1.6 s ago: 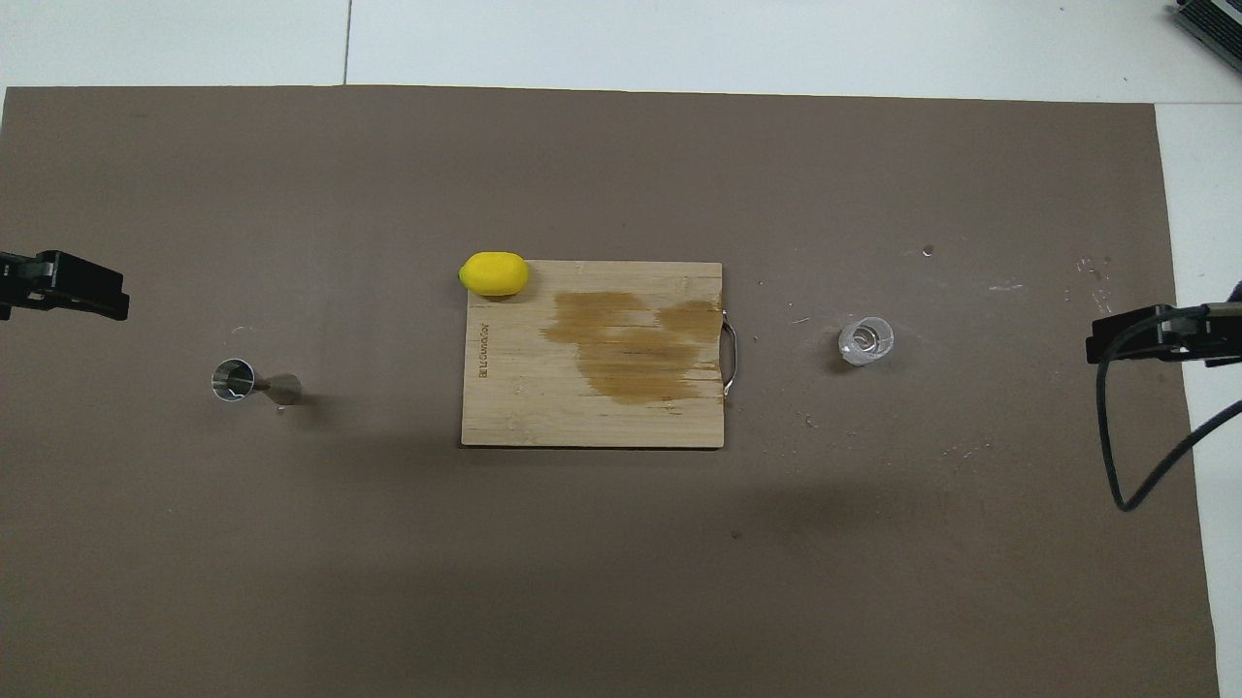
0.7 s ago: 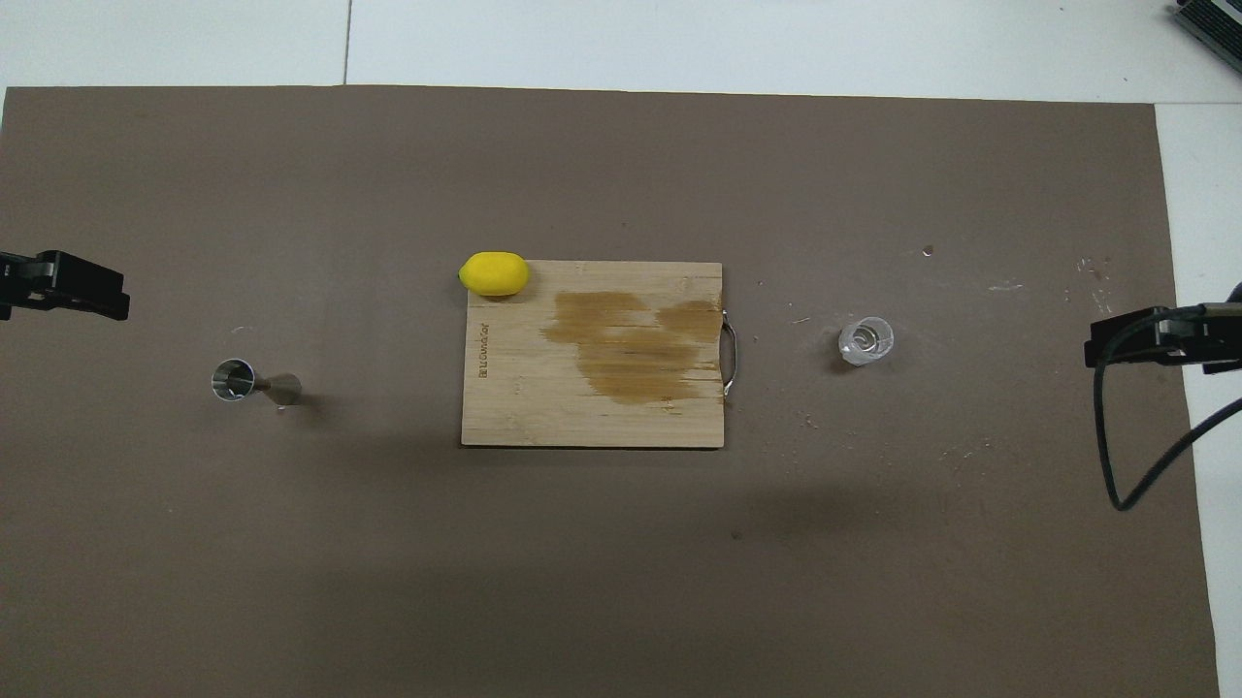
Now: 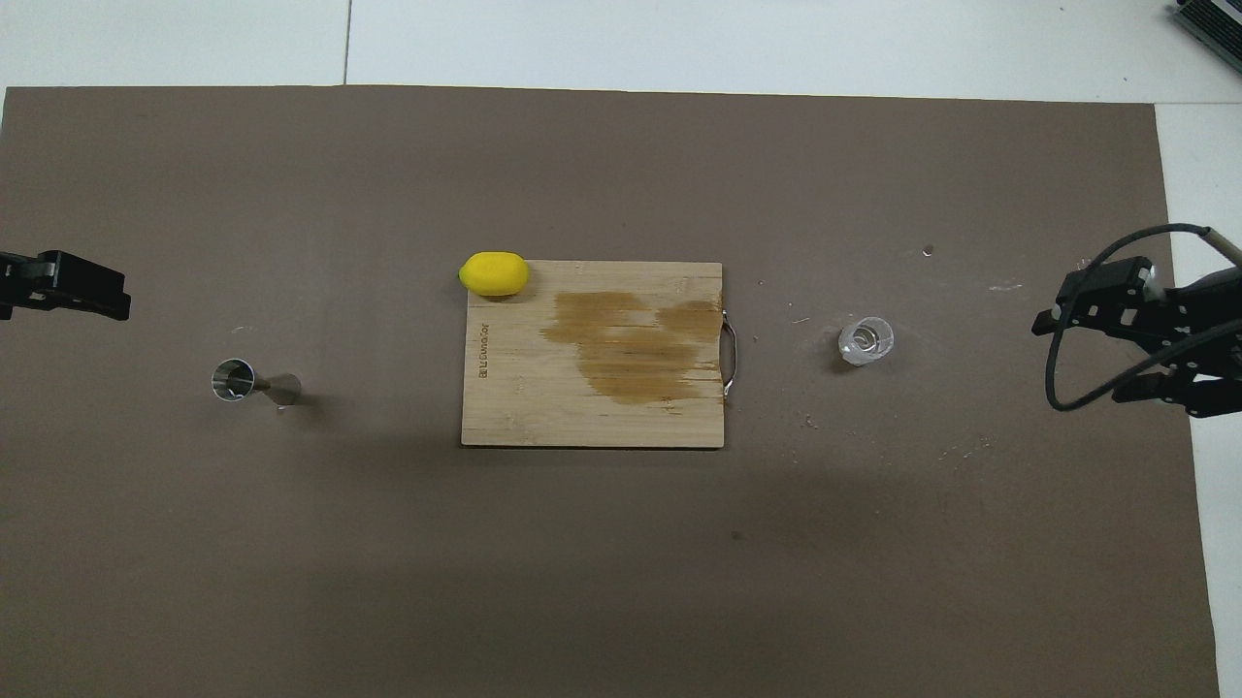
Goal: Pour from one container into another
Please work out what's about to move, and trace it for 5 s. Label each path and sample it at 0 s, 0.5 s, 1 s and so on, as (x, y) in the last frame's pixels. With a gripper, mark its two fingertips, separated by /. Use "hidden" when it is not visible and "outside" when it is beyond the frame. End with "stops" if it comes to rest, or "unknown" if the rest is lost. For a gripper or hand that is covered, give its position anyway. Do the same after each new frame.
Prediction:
robot's left gripper: (116, 305)/(5, 306) (136, 298)/(31, 307) (179, 327)/(82, 336) (230, 347)/(134, 350) (250, 350)/(156, 349) (227, 358)/(158, 340) (202, 362)/(161, 329) (179, 358)/(155, 307) (182, 383)/(182, 320) (175, 404)/(180, 332) (205, 419)/(207, 345)
robot's right gripper: (1116, 388)/(1040, 326) (1049, 369)/(1013, 289) (1031, 357)/(1014, 278) (983, 377)/(978, 299) (934, 377)/(933, 306) (913, 378)/(906, 310) (898, 364)/(897, 298) (870, 369)/(868, 305) (862, 370)/(859, 306) (858, 368)/(857, 305) (851, 363)/(850, 308)

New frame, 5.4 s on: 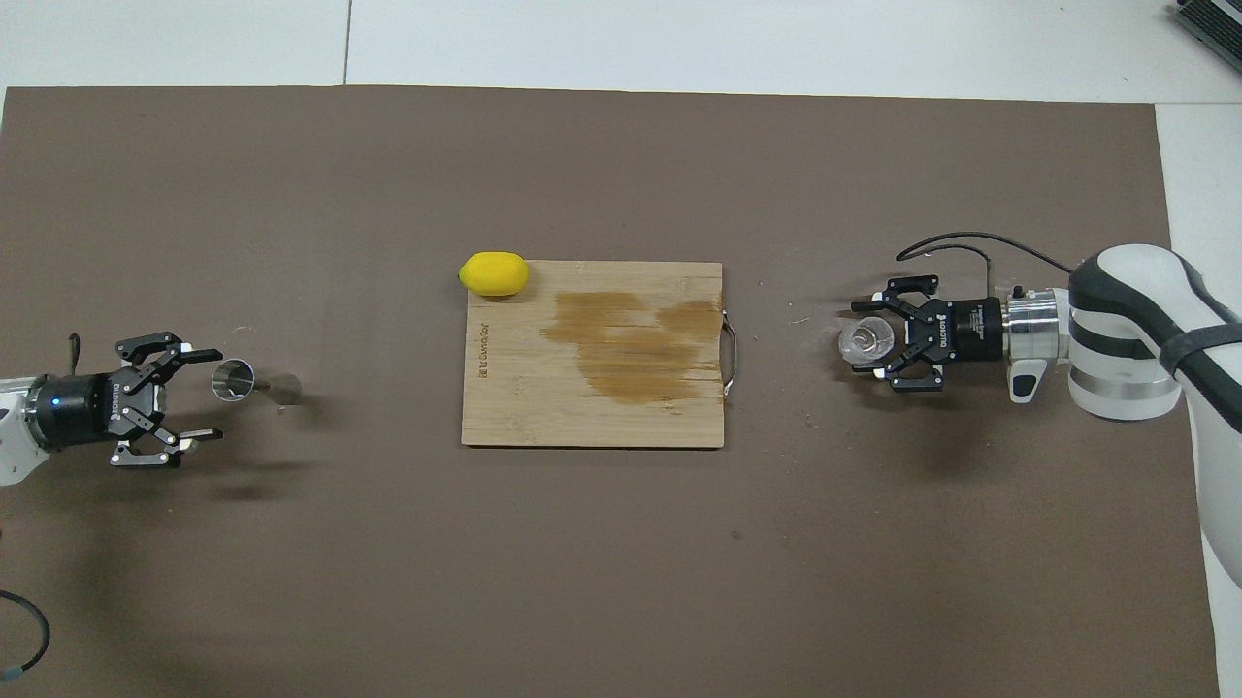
metal jigger: (256, 384) (256, 384) (256, 384) (256, 384) (256, 384) (256, 384) (256, 386) (256, 388) (254, 390) (263, 387) (288, 378)
clear shot glass: (866, 341) (866, 341) (866, 341) (864, 334) (866, 323) (871, 310) stops
robot's left gripper: (216, 428)/(216, 355) (236, 429)/(235, 356) (246, 428)/(243, 354) (249, 428)/(246, 355) (252, 425)/(249, 355) (258, 420)/(255, 350) (270, 419)/(267, 349) (274, 409)/(271, 356) (275, 391)/(274, 372) (278, 391)/(277, 372) (308, 380)/(308, 361)
robot's right gripper: (852, 363)/(850, 307) (852, 363)/(851, 307) (851, 361)/(850, 309) (847, 351)/(846, 317) (850, 340)/(849, 305) (852, 329)/(852, 292) stops

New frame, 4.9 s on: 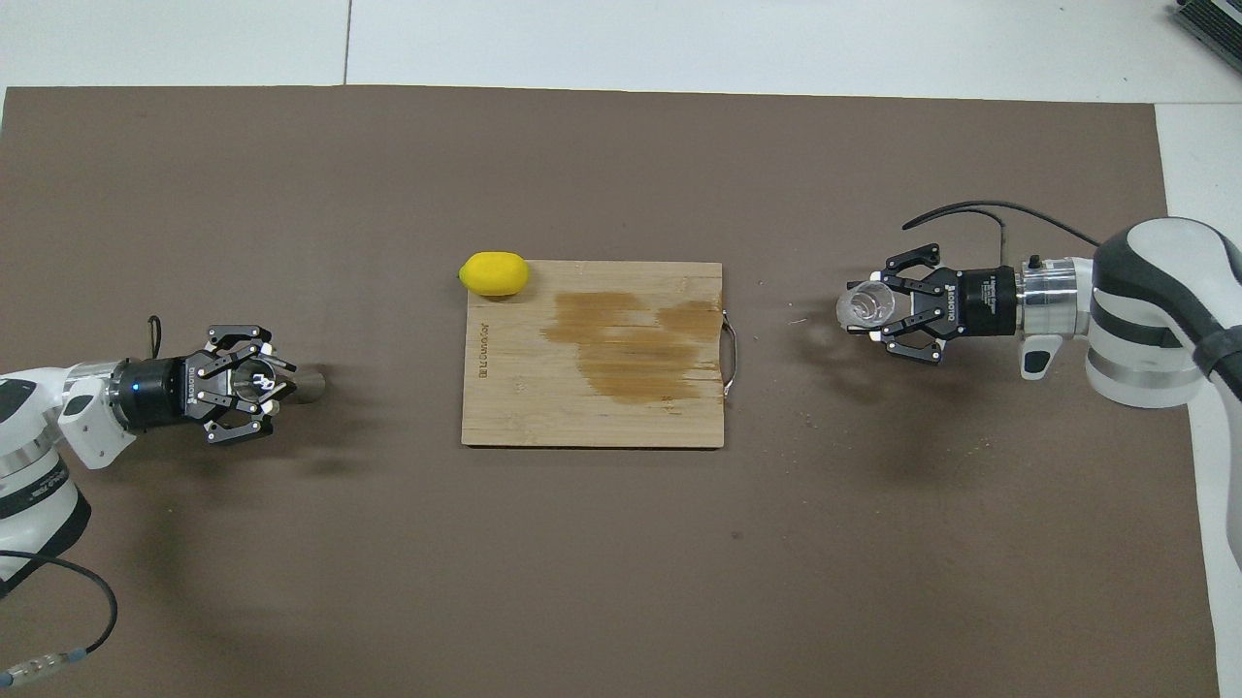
metal jigger: (276, 382) (327, 366) (379, 351) (471, 349) (557, 349) (615, 347) (626, 350) (635, 347) stops
robot's left gripper: (298, 383)/(297, 365) (343, 368)/(343, 349) (411, 351)/(411, 331) (531, 344)/(529, 324) (612, 342)/(607, 323) (660, 336)/(654, 317) (670, 341)/(664, 322) (682, 334)/(675, 316) (681, 333)/(675, 315) (682, 335)/(674, 314) (681, 358)/(656, 294)

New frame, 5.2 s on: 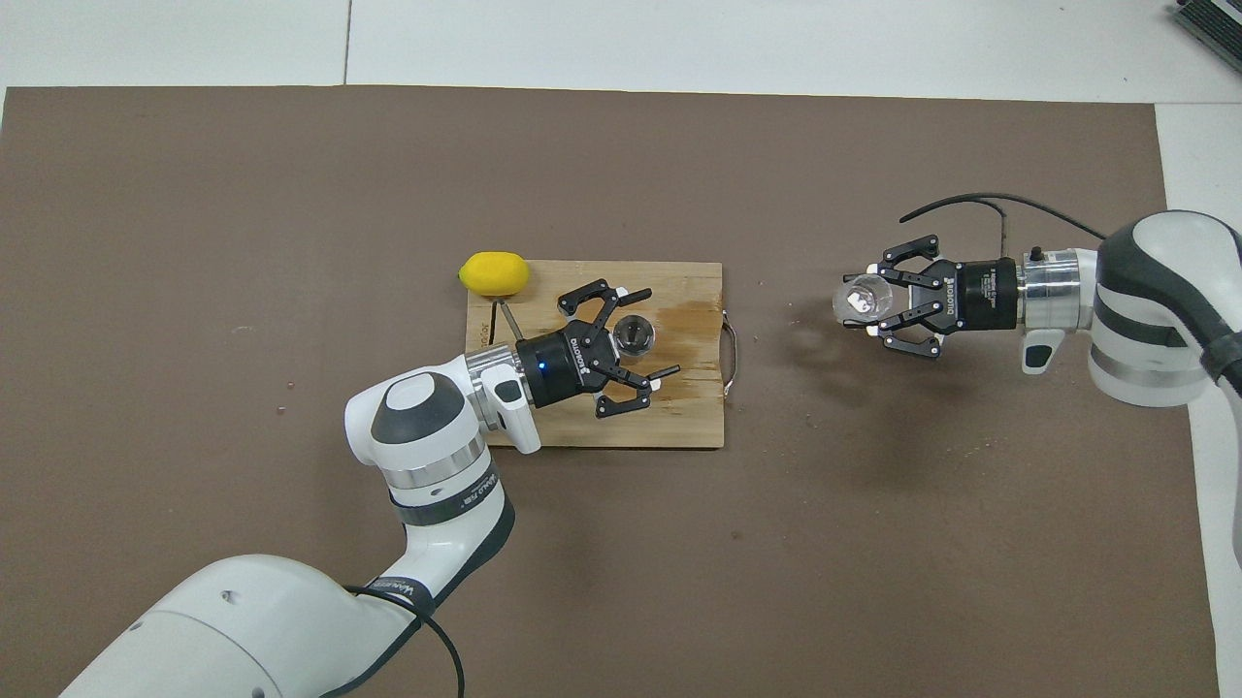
clear shot glass: (864, 299) (856, 293) (832, 280) (798, 264) (776, 261) (780, 260) (773, 257) (745, 262) (700, 289) (676, 315) (686, 325)
robot's left gripper: (677, 360)/(650, 290) (666, 349)/(638, 278) (636, 332)/(607, 262) (623, 328)/(594, 258) (636, 341)/(609, 270) (645, 365)/(620, 295) (638, 382)/(614, 311) (570, 390)/(548, 317) (449, 402)/(434, 325) (313, 445)/(308, 367) (194, 468)/(201, 388)
robot's right gripper: (842, 320)/(842, 281) (834, 313)/(834, 274) (817, 301)/(818, 260) (775, 290)/(778, 247) (753, 287)/(757, 244) (760, 284)/(764, 241) (756, 284)/(761, 242) (723, 282)/(728, 238) (685, 314)/(687, 271) (667, 341)/(667, 298) (682, 349)/(682, 307)

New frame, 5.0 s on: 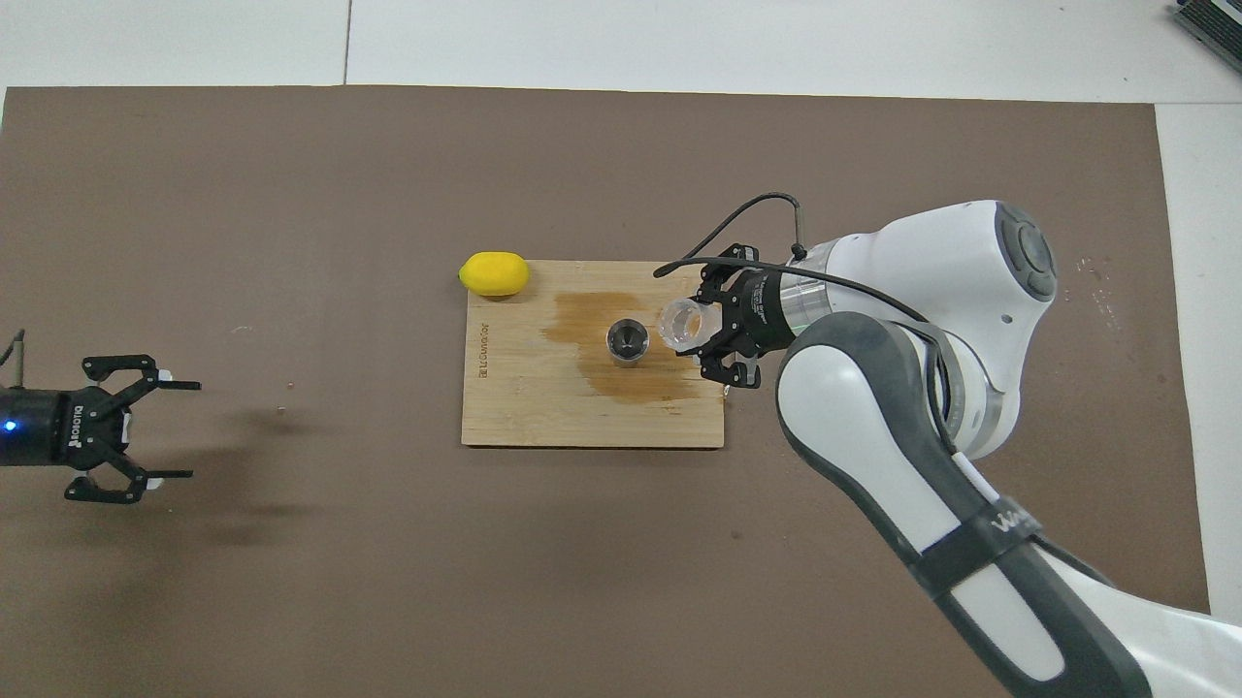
clear shot glass: (687, 326) (660, 326) (665, 326) (660, 329) stops
robot's left gripper: (189, 469)/(196, 388) (87, 460)/(102, 372) (31, 452)/(45, 360) (29, 451)/(17, 363) (36, 422)/outside (19, 399)/outside (40, 386)/outside (34, 384)/outside (65, 374)/outside (95, 354)/outside (95, 334)/outside

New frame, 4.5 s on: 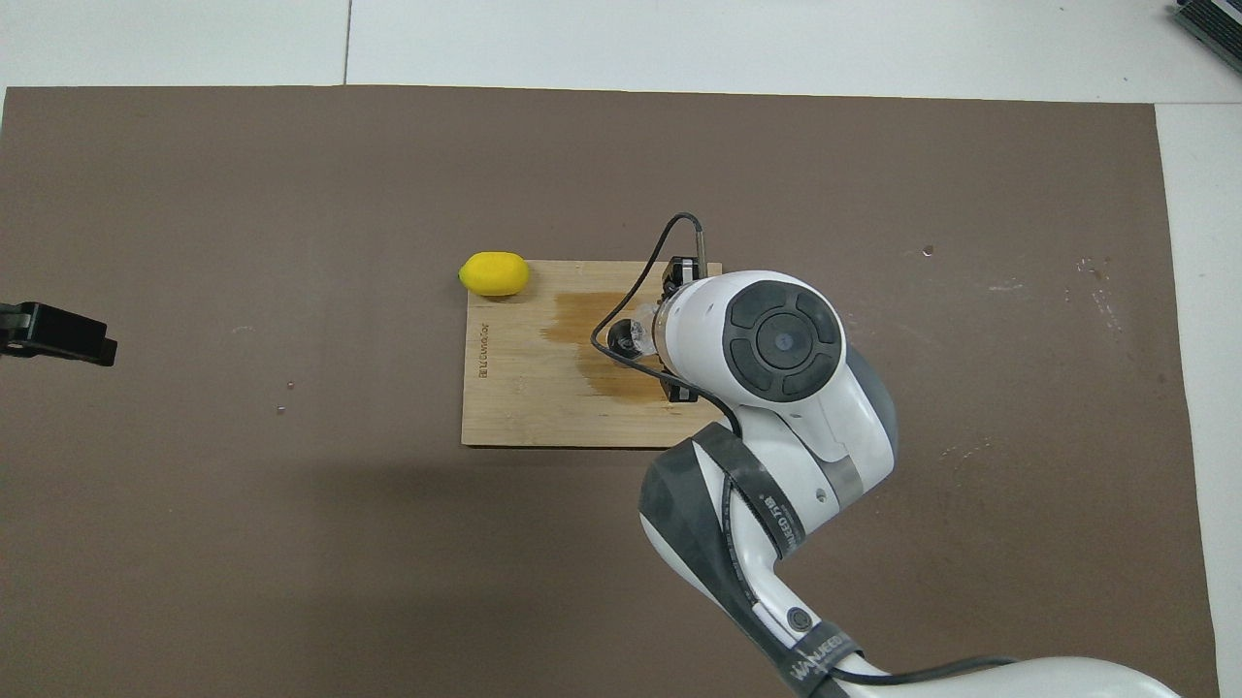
clear shot glass: (652, 332) (654, 334) (656, 335) hidden hidden hidden hidden hidden hidden (650, 300) (656, 277)
robot's left gripper: (100, 352)/outside (94, 334)/outside (91, 335)/outside (97, 334)/outside (81, 333)/outside (108, 328)/outside stops
robot's right gripper: (666, 346)/(667, 303) (661, 353)/(661, 311) (671, 351)/(671, 309) (674, 343)/(674, 300) (665, 345)/(663, 302) (670, 341)/(667, 298) (664, 339)/(661, 296) (664, 342)/(660, 299) (667, 334)/(663, 290) (658, 319)/(660, 275) (678, 288)/(685, 243)

